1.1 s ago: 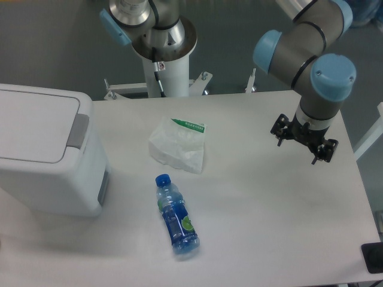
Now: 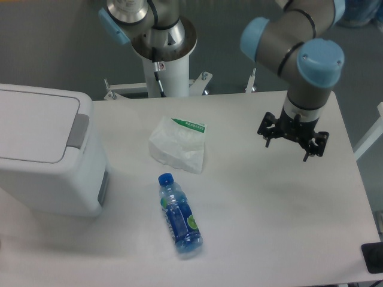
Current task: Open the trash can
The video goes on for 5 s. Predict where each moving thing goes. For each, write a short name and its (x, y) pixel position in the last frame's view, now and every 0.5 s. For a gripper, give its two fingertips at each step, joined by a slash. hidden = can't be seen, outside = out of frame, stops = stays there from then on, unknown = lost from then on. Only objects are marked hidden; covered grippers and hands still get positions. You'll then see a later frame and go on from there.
white trash can lid: (35, 126) (35, 126) (35, 126) (35, 126) (35, 126) (35, 126) (35, 126) (35, 126) (35, 126) (16, 92) hidden
gripper: (304, 158)/(269, 146) (256, 150)/(219, 137) (203, 149)/(163, 131) (177, 146)/(135, 135) (157, 145)/(113, 136) (130, 148)/(87, 139) (126, 145)/(83, 136) stops

